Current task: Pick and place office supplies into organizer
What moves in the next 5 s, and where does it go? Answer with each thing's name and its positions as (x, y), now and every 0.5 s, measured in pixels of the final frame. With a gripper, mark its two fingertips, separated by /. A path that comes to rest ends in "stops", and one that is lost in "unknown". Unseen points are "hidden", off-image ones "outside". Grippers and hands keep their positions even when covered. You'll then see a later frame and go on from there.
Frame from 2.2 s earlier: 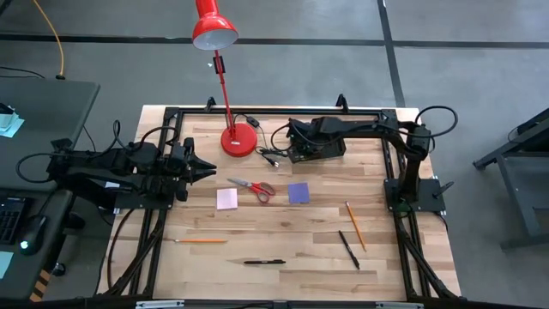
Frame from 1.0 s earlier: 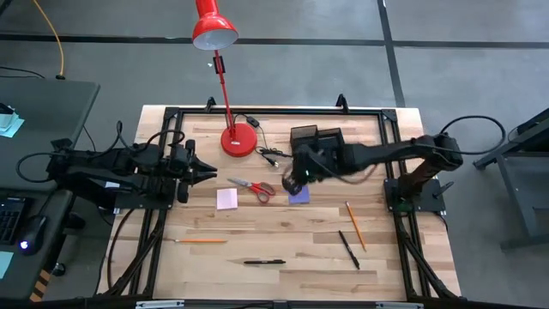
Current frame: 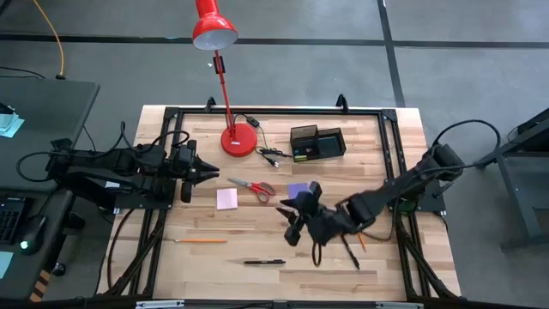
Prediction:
black pen: (264, 262) (264, 262) (264, 262) (264, 262) (264, 262) (264, 262) (264, 262) (264, 262) (264, 262) (262, 256) (260, 249)
robot's right gripper: (277, 208)/(280, 203) (284, 238)/(284, 232) (291, 215)/(292, 214) (274, 223)/(273, 221) (277, 261)/(275, 257) (274, 252)/(273, 246) (263, 258)/(263, 254) (262, 270)/(261, 263) (265, 268)/(264, 259) (267, 263)/(267, 258) (260, 248)/(260, 248)

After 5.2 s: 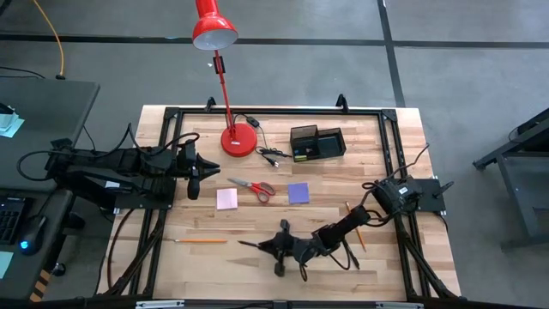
black pen: (259, 246) (268, 214) (277, 182) (291, 215) (292, 216) (292, 216) (293, 216) (291, 215) (290, 215) (289, 213) (288, 210)
robot's left gripper: (220, 167)/(220, 170) (220, 170)/(220, 173) (220, 184)/(219, 188) (226, 207)/(222, 215) (238, 215)/(233, 222) (249, 213)/(246, 218) (262, 209)/(260, 215) (270, 214)/(268, 220) (274, 211)/(272, 216) stops
robot's right gripper: (258, 247)/(258, 247) (257, 213)/(257, 212) (278, 184)/(278, 184) (292, 217)/(292, 217) (297, 224)/(297, 224) (293, 221)/(293, 220) (293, 218)/(293, 218) (293, 217)/(293, 216) stops

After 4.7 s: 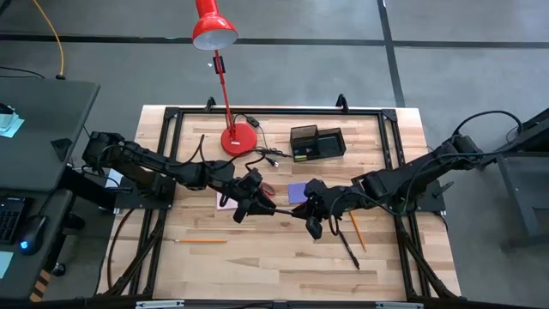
black pen: (289, 213) (288, 210) (288, 211) (289, 210) (290, 207) (292, 178) (277, 162) (274, 156) (274, 157) (276, 159) (278, 162)
robot's left gripper: (276, 208)/(274, 214) (276, 207)/(274, 213) (275, 210)/(275, 211) (273, 214)/(273, 215) (274, 210)/(273, 211) (276, 181)/(276, 182) (266, 166)/(266, 167) (265, 167)/(264, 168) (264, 167)/(264, 168) (265, 169)/(264, 169) (265, 168)/(264, 172)
robot's right gripper: (292, 214)/(292, 214) (290, 213)/(290, 213) (290, 212)/(290, 212) (289, 213)/(290, 211) (296, 188)/(299, 182) (314, 172)/(319, 166) (326, 171)/(331, 166) (301, 162)/(306, 156) (286, 155)/(291, 147) (283, 151)/(287, 145) (282, 154)/(283, 153)

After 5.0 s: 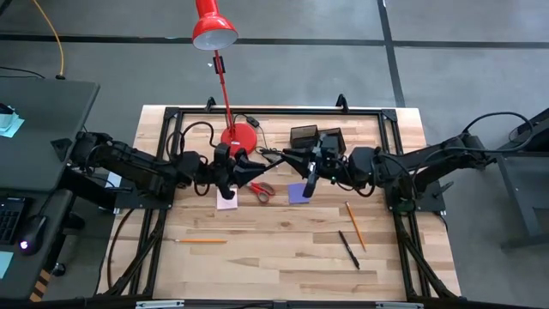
black pen: (278, 162) (292, 154) (303, 142) (313, 129) (311, 132) (307, 136) (305, 139) hidden hidden hidden (305, 141)
robot's left gripper: (265, 168)/(264, 172) (267, 184)/(263, 193) (239, 139)/(239, 143) (233, 130)/(233, 134) (231, 129)/(231, 132) (232, 132)/(231, 135) (233, 132)/(231, 136) (234, 136)/(233, 139) (236, 139)/(236, 143) (239, 146)/(239, 151) (243, 148)/(243, 153)
robot's right gripper: (282, 154)/(283, 153) (295, 145)/(296, 144) (316, 131)/(317, 130) (317, 113)/(318, 112) (300, 116)/(301, 115) (293, 122)/(294, 122) (290, 124)/(292, 122) (286, 124)/(288, 121) (286, 144)/(287, 142) (296, 183)/(298, 181) (313, 206)/(315, 202)

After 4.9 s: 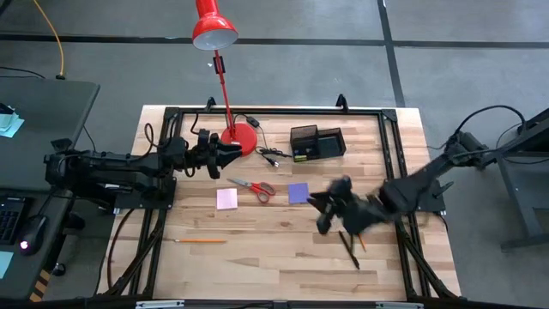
robot's right gripper: (307, 199)/(309, 196) (323, 228)/(325, 225) (322, 243)/(322, 242) (332, 245)/(334, 242) (332, 244)/(334, 241) (337, 243)/(337, 242) (318, 229)/(319, 227) (332, 194)/(334, 191) (352, 179)/(354, 176) (345, 190)/(347, 187) (325, 226)/(327, 222)

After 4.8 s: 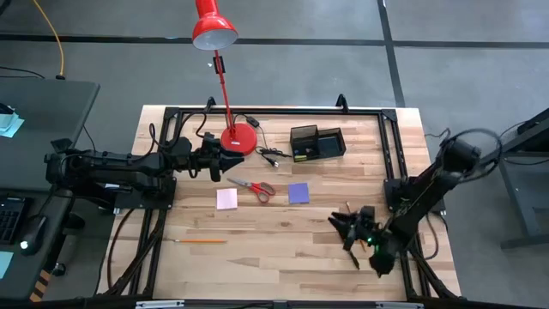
robot's left gripper: (244, 154)/(244, 158) (243, 153)/(244, 158) (243, 155)/(244, 159) (243, 154)/(244, 158) (243, 155)/(244, 159) (243, 157)/(244, 161) (243, 157)/(244, 161) (242, 149)/(244, 152) (239, 143)/(242, 146) stops
robot's right gripper: (328, 219)/(331, 215) (326, 231)/(329, 228) (334, 231)/(337, 229) (337, 238)/(341, 236) (337, 233)/(342, 231) (333, 250)/(338, 248) (335, 236)/(340, 233) (343, 189)/(344, 188) (355, 184)/(356, 182) (356, 206)/(359, 204) (354, 214)/(358, 213)

